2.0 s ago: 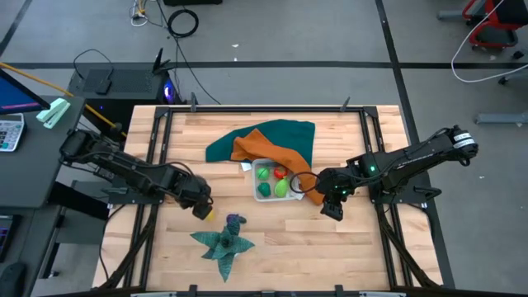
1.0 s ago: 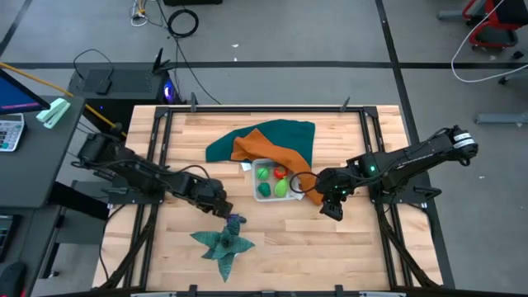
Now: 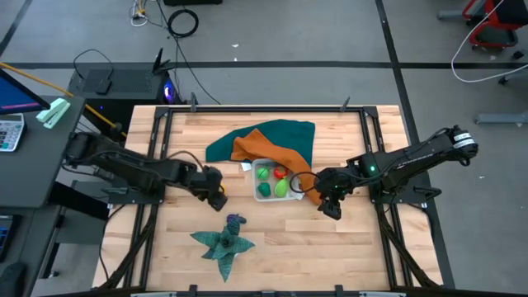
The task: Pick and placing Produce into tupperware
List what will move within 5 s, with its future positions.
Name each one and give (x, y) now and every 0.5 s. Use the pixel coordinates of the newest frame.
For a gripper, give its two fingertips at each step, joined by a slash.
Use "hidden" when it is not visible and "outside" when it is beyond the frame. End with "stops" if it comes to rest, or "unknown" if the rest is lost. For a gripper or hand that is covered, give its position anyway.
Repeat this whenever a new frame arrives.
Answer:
yellow lemon: (219, 190) (227, 194) (225, 190) (224, 189) (223, 198) (226, 191) (228, 185) (230, 183) (230, 184) (231, 184) (238, 180)
robot's left gripper: (216, 197)/(225, 205) (210, 182)/(220, 188) (219, 181)/(228, 188) (218, 182)/(226, 190) (221, 189)/(230, 196) (220, 190)/(230, 195) (224, 180)/(230, 191) (224, 179)/(230, 189) (226, 180)/(232, 190) (229, 184)/(234, 192) (238, 180)/(243, 187)
robot's right gripper: (318, 210)/(320, 201) (313, 205)/(315, 196) (312, 205)/(313, 195) (303, 197)/(304, 187) stops

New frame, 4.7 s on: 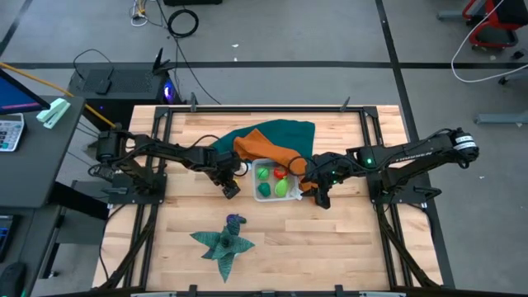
yellow lemon: (232, 184) (242, 177) (253, 170) (263, 163) (270, 168) (275, 174) (274, 176) (274, 178) (273, 182) stops
robot's left gripper: (231, 184)/(235, 191) (240, 173)/(244, 181) (250, 157)/(254, 165) (260, 162)/(264, 171) (268, 167)/(271, 176) (274, 173)/(277, 182) (273, 175)/(276, 184) (272, 175)/(274, 184) (272, 174)/(275, 185) (274, 167)/(276, 179) (258, 160)/(261, 172)
robot's right gripper: (301, 195)/(301, 184) (301, 194)/(301, 184) (312, 196)/(313, 186) (316, 195)/(318, 186) (321, 191)/(324, 182) (323, 189)/(325, 180) stops

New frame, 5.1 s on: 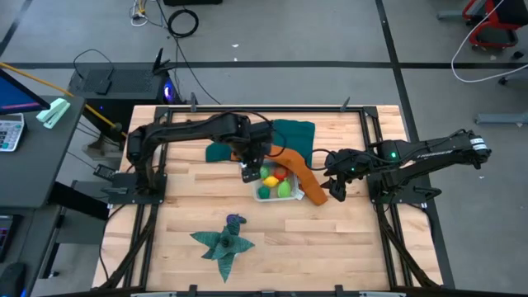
purple eggplant: (236, 219) (236, 219) (236, 219) (236, 219) (236, 219) (236, 220) (237, 219) (238, 216) (242, 210) (257, 189) (271, 168)
robot's left gripper: (254, 160)/(256, 172) (237, 171)/(240, 182) (232, 189)/(235, 198) (229, 200)/(231, 206) (236, 207)/(236, 215) (236, 214)/(236, 223) (237, 214)/(237, 224) (237, 214)/(237, 221) (238, 210)/(238, 217) (247, 191)/(248, 198) (269, 170)/(271, 177)

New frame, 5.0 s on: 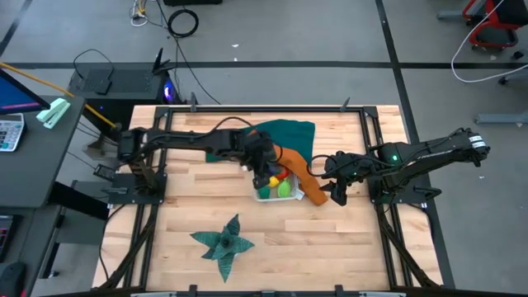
purple eggplant: (271, 168) hidden hidden (264, 181) stops
robot's left gripper: (269, 170)/(271, 177) (268, 175)/(270, 183) (268, 173)/(270, 184) (271, 153)/(274, 163) (264, 138)/(267, 147) (253, 133)/(258, 140) (239, 134)/(243, 139) stops
robot's right gripper: (320, 189)/(322, 180) (320, 189)/(322, 180) (320, 189)/(322, 180) (324, 187)/(326, 179) (347, 164)/(348, 158) (361, 156)/(361, 151) (362, 154)/(362, 150) (344, 164)/(344, 160) (337, 165)/(337, 162) (331, 168)/(331, 165) (331, 166)/(331, 163)

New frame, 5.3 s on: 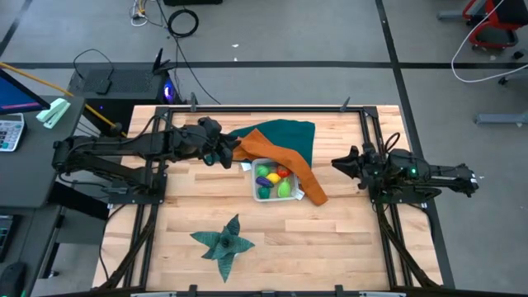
robot's left gripper: (237, 137)/(241, 141) (237, 138)/(241, 142) (237, 139)/(241, 143) (237, 140)/(240, 143) (237, 140)/(240, 143) (237, 140)/(240, 143) (237, 141)/(240, 145) (239, 139)/(241, 142) (226, 140)/(226, 140) (210, 144)/(210, 144) (203, 151)/(203, 152)
robot's right gripper: (332, 164)/(331, 162) (334, 158)/(333, 157) (337, 154)/(337, 153) (336, 152)/(336, 152) (333, 155)/(333, 155) (328, 165)/(328, 165) stops

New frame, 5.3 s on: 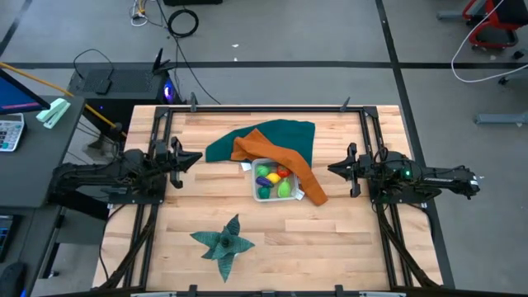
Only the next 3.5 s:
robot's left gripper: (202, 154)/(202, 155) (202, 155)/(202, 155) (203, 157)/(203, 158) (206, 164)/(206, 164) (208, 177)/(208, 177) stops

